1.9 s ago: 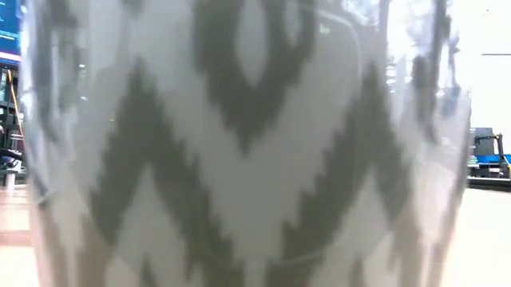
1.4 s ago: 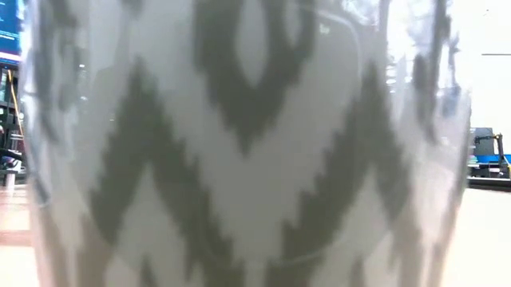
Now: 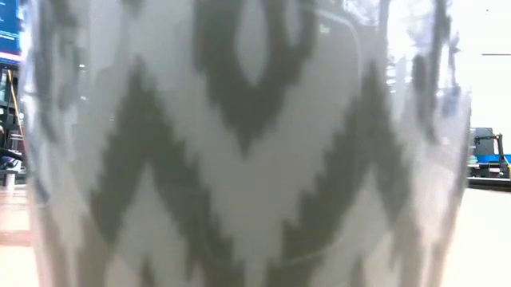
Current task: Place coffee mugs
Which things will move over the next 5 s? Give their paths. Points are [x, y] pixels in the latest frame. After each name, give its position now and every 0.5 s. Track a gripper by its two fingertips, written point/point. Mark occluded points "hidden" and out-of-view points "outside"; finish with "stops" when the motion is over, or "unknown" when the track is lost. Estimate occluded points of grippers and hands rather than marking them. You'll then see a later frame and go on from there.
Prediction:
robot's left gripper: outside outside outside outside [83, 94]/[82, 94] [228, 78]/[228, 78] [282, 89]/[282, 88] [329, 92]/[329, 92] [330, 93]/[330, 93] [334, 107]/[334, 107] [334, 112]/[335, 110]

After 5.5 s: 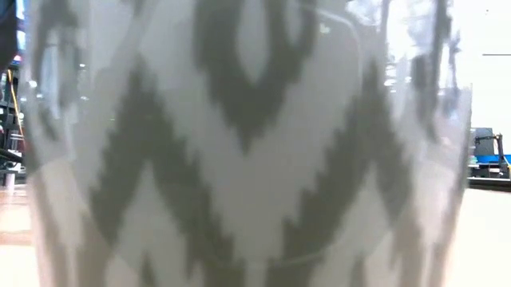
robot's left gripper: [348, 105]/[350, 100] [362, 102]/[371, 87] [358, 40]/[366, 15] outside outside [61, 79]/[42, 66] [67, 83]/[46, 73] [74, 83]/[55, 76] [74, 84]/[54, 76] [74, 84]/[54, 77] [78, 85]/[60, 78]
robot's right gripper: outside outside outside outside outside outside [367, 10]/[373, 41] [334, 59]/[336, 86] [340, 93]/[338, 113] [342, 149]/[341, 159] [313, 137]/[313, 138]

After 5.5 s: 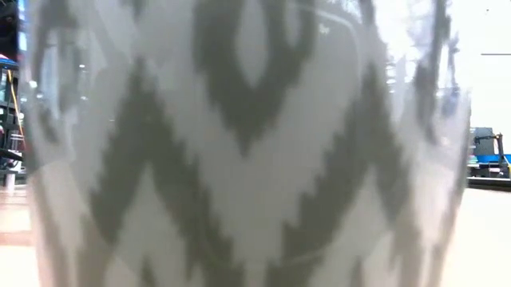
robot's right gripper: [312, 9]/[312, 9] outside [395, 46]/[396, 46] [442, 101]/[442, 101] [436, 128]/[436, 128] [435, 132]/[435, 132] [432, 139]/[433, 139] [420, 145]/[424, 144] [420, 143]/[424, 143] [415, 137]/[426, 137] [412, 124]/[428, 126]

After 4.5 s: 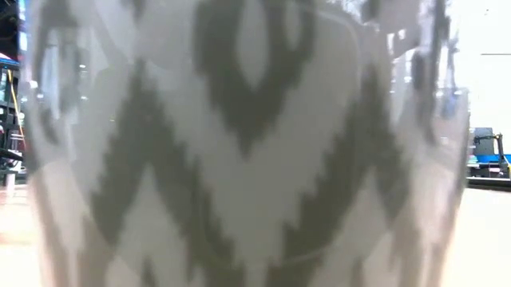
robot's left gripper: [79, 87]/[62, 81] [79, 87]/[62, 81] [79, 87]/[62, 81] [79, 87]/[62, 81] [79, 88]/[63, 80] [78, 88]/[63, 80] [77, 88]/[63, 80] outside outside outside outside
robot's right gripper: [415, 137]/[426, 137] [412, 124]/[428, 126] [419, 97]/[437, 103] [435, 27]/[447, 44] outside/[480, 17] outside outside outside outside stops

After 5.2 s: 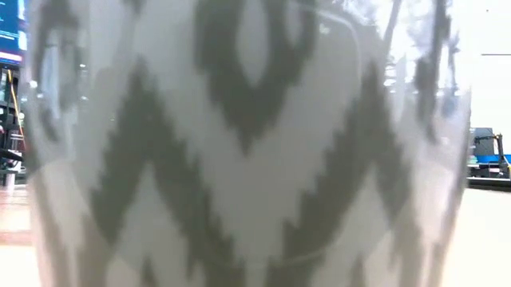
grey and white patterned mug: [249, 136] [249, 136] [254, 136] [346, 85] [417, 36] [427, 12] hidden hidden hidden hidden hidden
robot's left gripper: [183, 17]/outside [187, 2]/outside [205, 43]/outside [274, 64]/[274, 63] [347, 40]/[347, 40] outside outside outside outside outside outside

